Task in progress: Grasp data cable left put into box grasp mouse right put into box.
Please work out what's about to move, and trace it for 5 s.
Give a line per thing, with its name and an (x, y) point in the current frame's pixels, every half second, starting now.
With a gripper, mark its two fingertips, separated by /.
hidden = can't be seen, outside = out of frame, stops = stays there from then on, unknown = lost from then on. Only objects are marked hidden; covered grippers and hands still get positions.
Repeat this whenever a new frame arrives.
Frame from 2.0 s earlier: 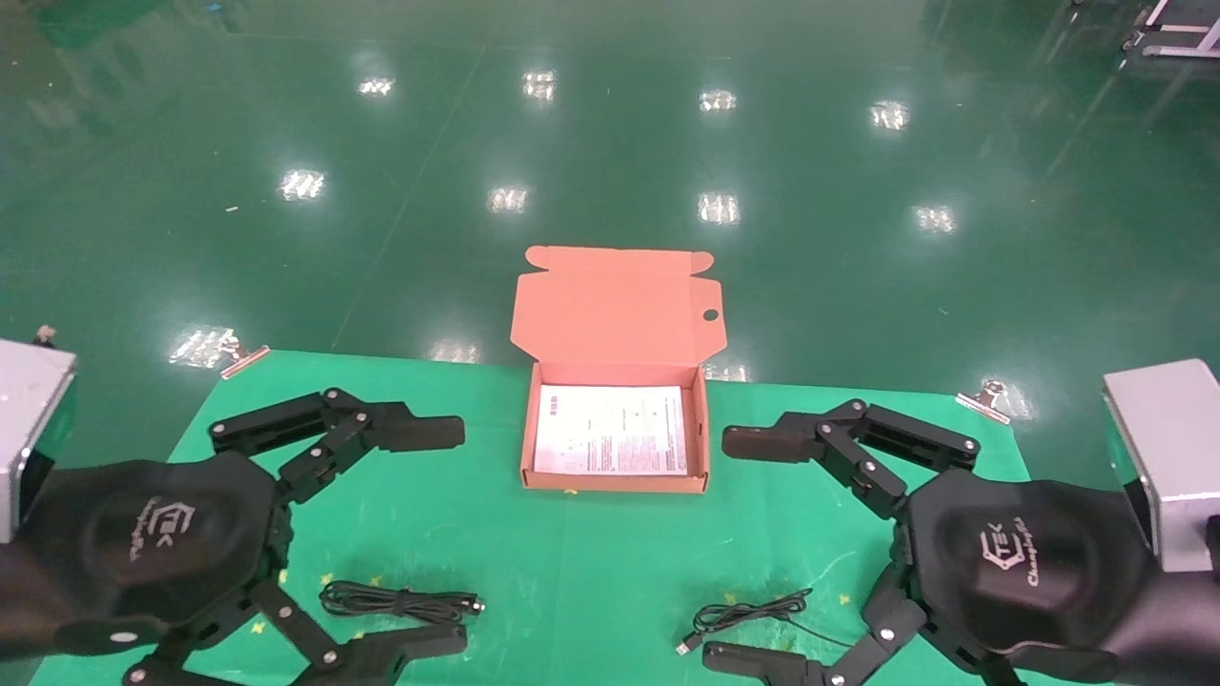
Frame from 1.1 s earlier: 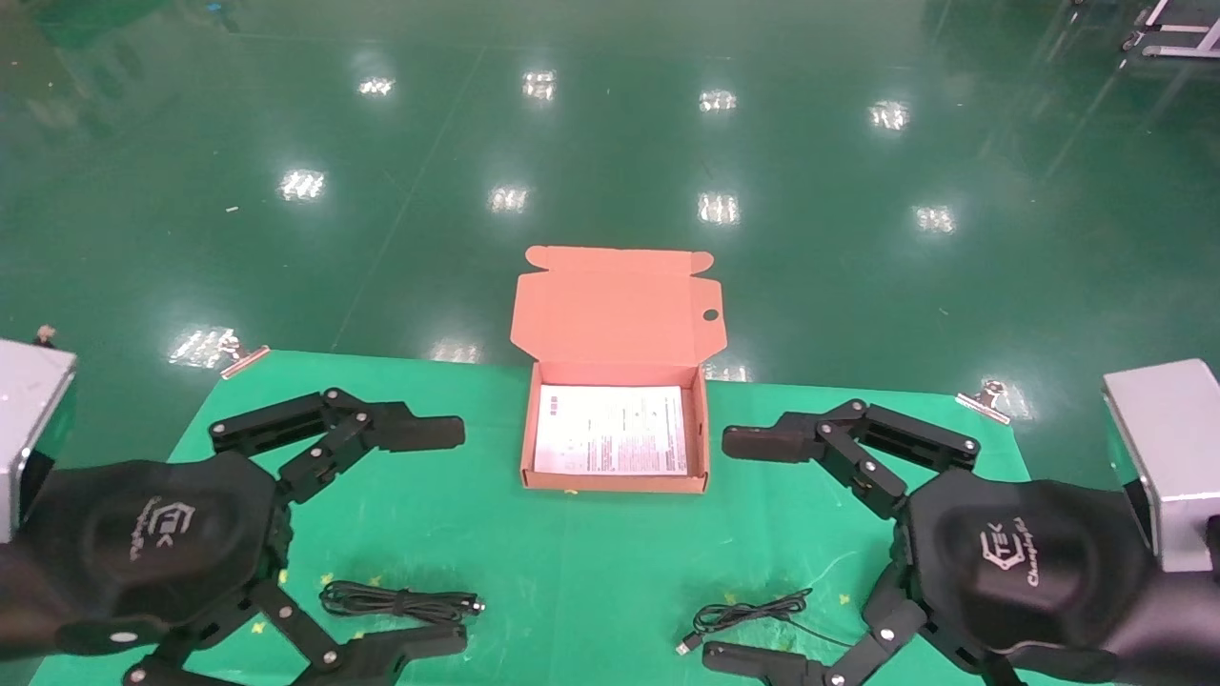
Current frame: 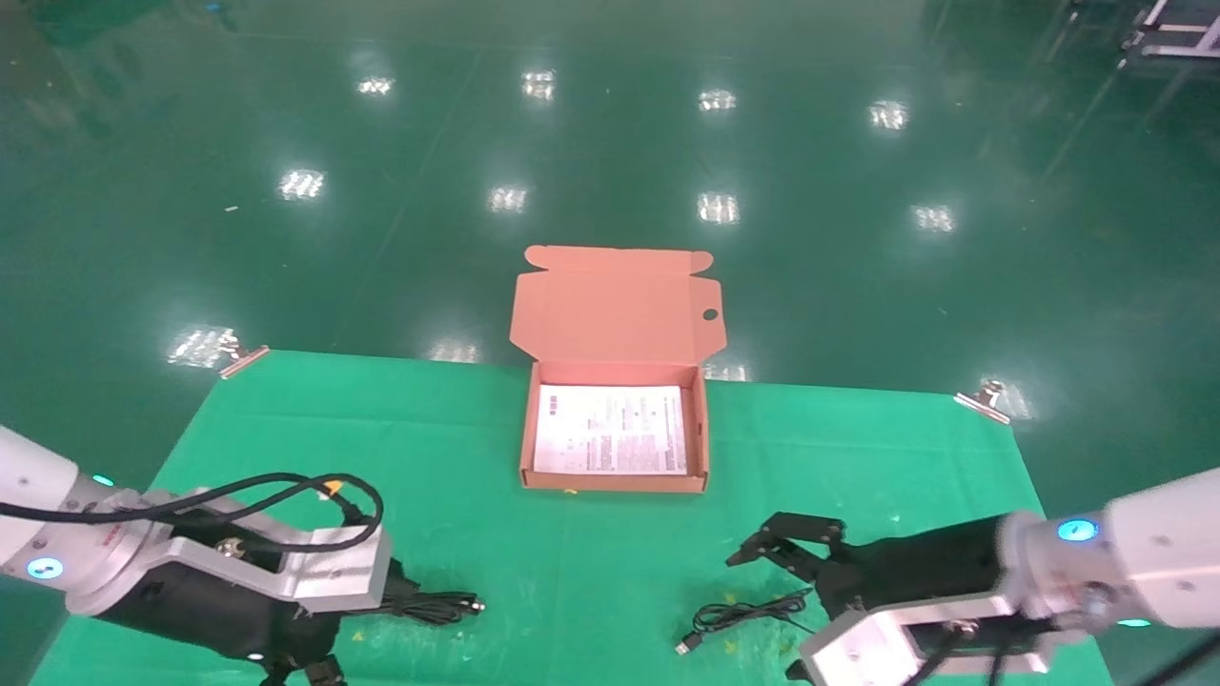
bundled black data cable: (400, 604) (400, 604) (400, 604) (400, 604) (400, 604) (400, 604) (395, 558) (389, 501) (428, 360) (457, 243) (425, 263)
black wired mouse: (785, 633) (785, 633) (785, 633) (785, 633) (785, 633) (785, 633) (808, 574) (837, 502) (763, 317) (641, 208) (638, 245)
robot's left gripper: outside/(416, 609) (373, 676)/(389, 589) (388, 659)/(396, 580) (379, 656)/(386, 581) (380, 652)/(386, 580) (383, 644)/(388, 590) (387, 629)/(389, 606) (377, 568)/(378, 558) (410, 385)/(410, 376) (445, 268)/(445, 258) (413, 277)/(412, 267)
robot's right gripper: (794, 662)/(748, 573) (807, 643)/(765, 568) (809, 668)/(775, 591) (803, 651)/(774, 578) (798, 646)/(772, 578) (792, 636)/(773, 588) (784, 622)/(777, 603) (809, 524)/(808, 519) (766, 285)/(767, 281) (659, 140)/(659, 136) (630, 160)/(631, 156)

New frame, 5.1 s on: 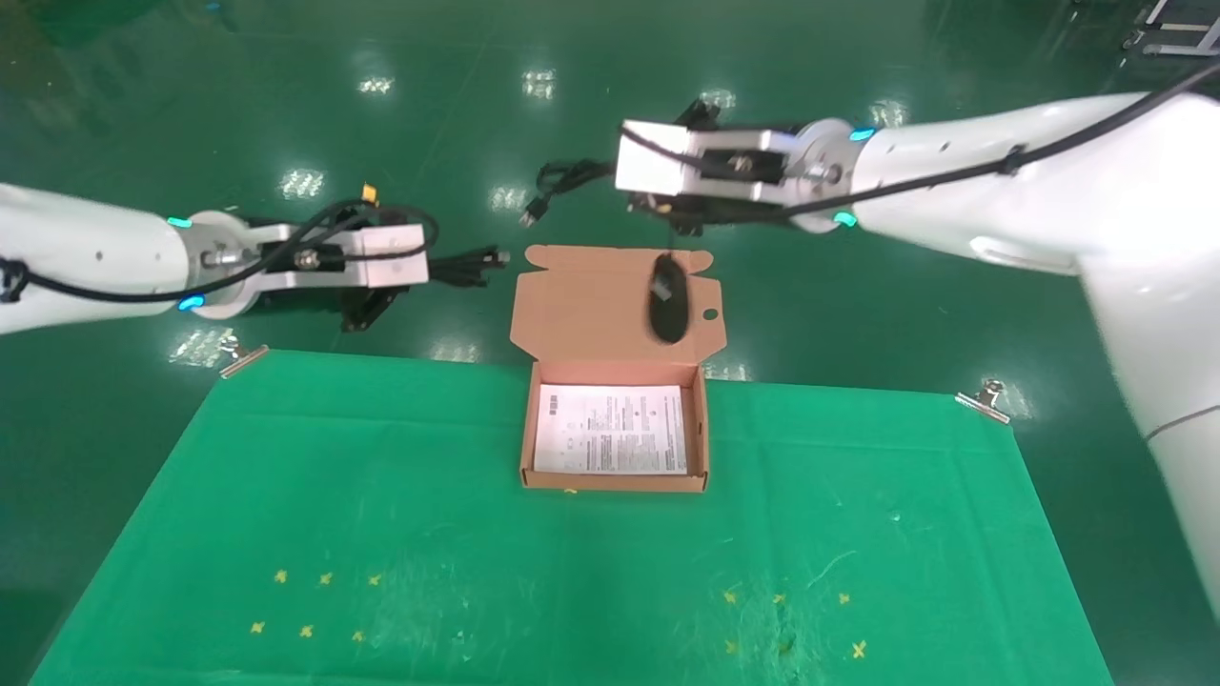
bundled black data cable: (417, 271) (355, 311) (356, 311) (358, 312) (368, 317) (472, 346) (576, 373) (627, 388) (634, 398) (625, 423) (625, 423)
black wired mouse: (640, 255) (607, 313) (563, 397) (565, 433) (588, 442) (599, 444) stops
robot's left gripper: (398, 288)/(397, 278) (338, 327)/(337, 317) (334, 330)/(333, 320) (333, 330)/(333, 320) (346, 333)/(345, 324) (450, 357)/(450, 348) (561, 381)/(562, 372) (612, 391)/(613, 383) (615, 394)/(617, 382) (597, 321)/(600, 289) (570, 283)/(562, 220)
robot's right gripper: (626, 179)/(626, 174) (600, 268)/(600, 264) (547, 355)/(548, 351) (578, 411)/(579, 408) (601, 420)/(603, 416) (663, 377)/(672, 360) (770, 350)/(794, 304) (797, 364)/(830, 300) (797, 366)/(831, 299) (801, 334)/(834, 263) (796, 343)/(828, 269)

